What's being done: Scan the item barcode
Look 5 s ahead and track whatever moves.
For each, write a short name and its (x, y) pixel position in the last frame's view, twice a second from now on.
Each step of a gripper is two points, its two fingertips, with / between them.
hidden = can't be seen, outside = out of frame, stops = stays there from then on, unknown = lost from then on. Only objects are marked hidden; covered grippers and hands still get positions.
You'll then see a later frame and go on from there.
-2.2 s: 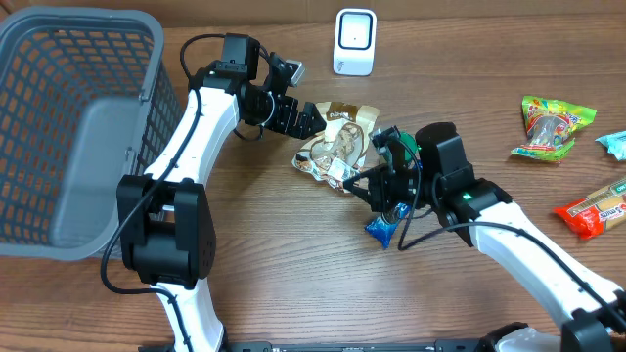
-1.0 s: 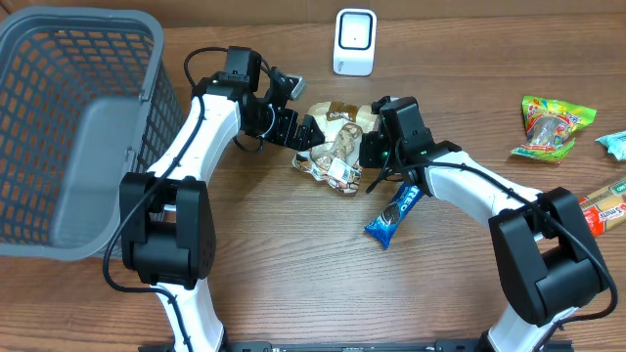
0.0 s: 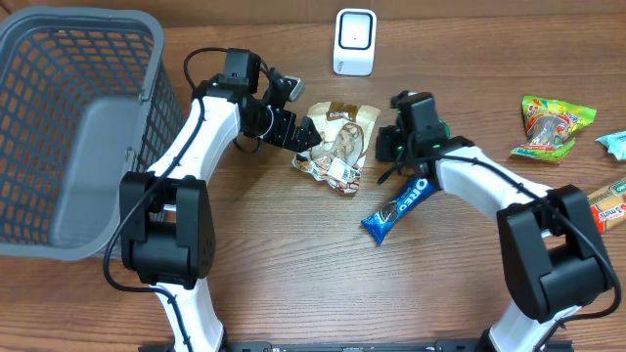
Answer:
beige and brown snack pouch: (337, 146) (337, 146) (336, 146) (334, 145) (332, 144) (331, 144) (334, 144) (336, 144) (335, 122) (339, 90) hidden
robot's left gripper: (283, 131)/(317, 140) (287, 124)/(319, 134) (295, 130)/(325, 138) (305, 127)/(335, 135) (311, 136)/(338, 142) (319, 140)/(341, 145) (332, 142)/(334, 143) (335, 140)/(335, 140) (333, 117)/(333, 117) (331, 87)/(331, 87) (349, 16)/(349, 16)
robot's right gripper: (383, 138)/(383, 138) (365, 135)/(365, 135) (360, 149)/(360, 149) (358, 147)/(358, 147) (356, 147)/(356, 147) (353, 148)/(353, 148) (352, 148)/(352, 148) (354, 154)/(354, 154) (377, 129)/(378, 129) (395, 140)/(395, 140) (399, 151)/(399, 151)

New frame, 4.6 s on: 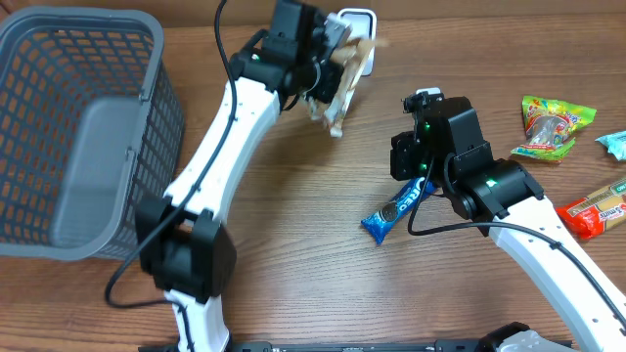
beige and brown snack pouch: (340, 83) hidden hidden hidden (392, 10) (471, 31) (550, 53) (572, 102) (589, 188) (587, 180) (585, 177)
robot's left gripper: (337, 70)/(338, 70) (349, 1)/(349, 1) outside (385, 0)/(385, 0) outside (423, 4)/(423, 4) (525, 52)/(525, 52) (559, 101)/(559, 101) (587, 180)/(588, 180) (579, 177)/(580, 178) (562, 150)/(589, 183)
robot's right gripper: (395, 141)/(395, 141) (399, 152)/(399, 152) (399, 153)/(399, 153) (396, 155)/(396, 155) (425, 147)/(425, 147) (512, 185)/(512, 185) (520, 191)/(520, 191) (572, 206)/(572, 206) stops

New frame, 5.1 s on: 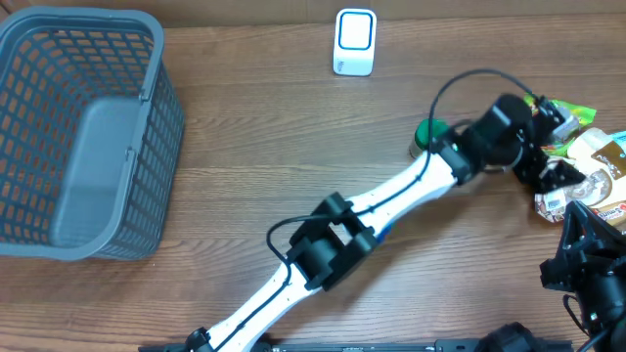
robot's left gripper: (552, 140)/(580, 173) (468, 88)/(503, 130) (384, 110)/(418, 147) (371, 147)/(406, 184) (384, 151)/(418, 200) (358, 175)/(392, 217) (363, 184)/(395, 222) (377, 184)/(406, 221) (383, 187)/(410, 224) (386, 188)/(411, 224) (384, 195)/(403, 222)
robot's right gripper: (573, 205)/(573, 205) (572, 206)/(572, 206) (530, 217)/(530, 218) (528, 217)/(528, 217) (529, 216)/(529, 216) (529, 212)/(530, 213) (529, 210)/(530, 210) stops

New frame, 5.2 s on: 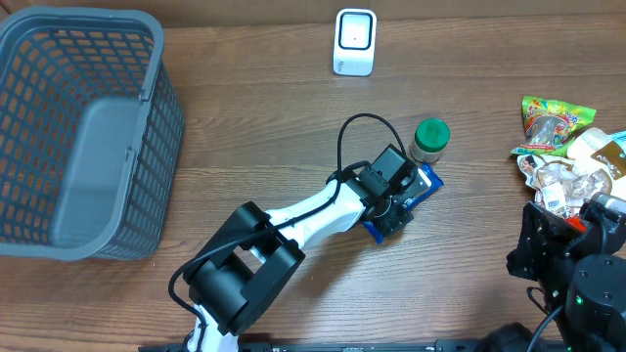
robot's left gripper: (384, 196)/(402, 221) (386, 203)/(396, 218) (381, 209)/(389, 218) (378, 190)/(400, 215) (388, 181)/(409, 220) (388, 166)/(406, 203) (395, 178)/(412, 214) (395, 184)/(411, 219) (394, 195)/(406, 218) (396, 202)/(402, 213) (402, 209)/(403, 210)

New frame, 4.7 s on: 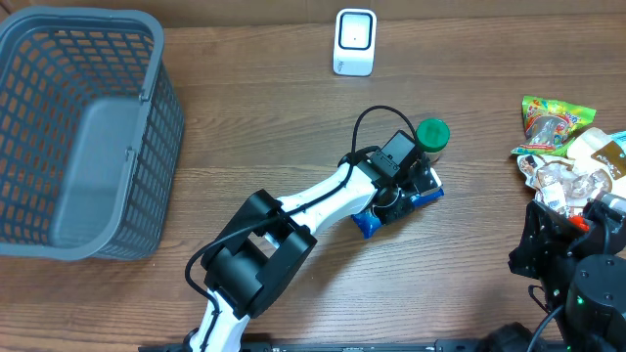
blue Oreo pack: (397, 204) (406, 213) (379, 174) (351, 131) (354, 121) (357, 111) (356, 95) (336, 61) (303, 79) (288, 127) (304, 156)
robot's left gripper: (400, 206)/(401, 207) (406, 218)/(407, 220) (390, 156)/(390, 157) (361, 133)/(361, 134) (359, 127)/(359, 129) (346, 137)/(345, 140) (367, 95)/(367, 98) (332, 69)/(334, 69) (311, 95)/(313, 96) (290, 132)/(291, 133) (310, 165)/(310, 167)
robot's right gripper: (532, 205)/(536, 206) (532, 206)/(536, 207) (535, 205)/(539, 207) (534, 203)/(538, 205) (530, 202)/(537, 205) (526, 199)/(533, 201) (510, 186)/(518, 188) (488, 180)/(496, 181) (487, 176)/(495, 178) (475, 171)/(483, 172) (463, 168)/(471, 169)

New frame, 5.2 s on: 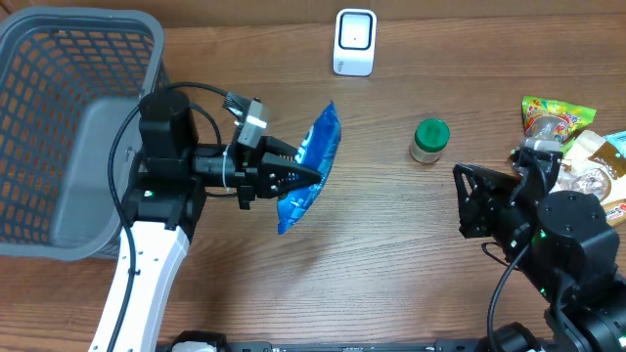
blue Oreo pack: (310, 168) (334, 178) (332, 177) (332, 180) (331, 182) stops
robot's left gripper: (318, 169)/(318, 171) (342, 183)/(341, 186) (342, 182)/(341, 184) (349, 164)/(349, 165) (326, 182)/(327, 182) (316, 170)/(340, 184) (291, 166)/(331, 184) (265, 162)/(308, 168) (298, 198)/(326, 207) (293, 197)/(318, 204) (303, 203)/(319, 211)
robot's right gripper: (456, 168)/(465, 168) (376, 171)/(384, 162) (351, 194)/(355, 178) (357, 190)/(363, 178) (372, 181)/(383, 172) (390, 183)/(405, 178) (395, 195)/(396, 195) (366, 205)/(366, 205) (352, 201)/(353, 201) (350, 184)/(350, 184) (350, 183)/(350, 183)

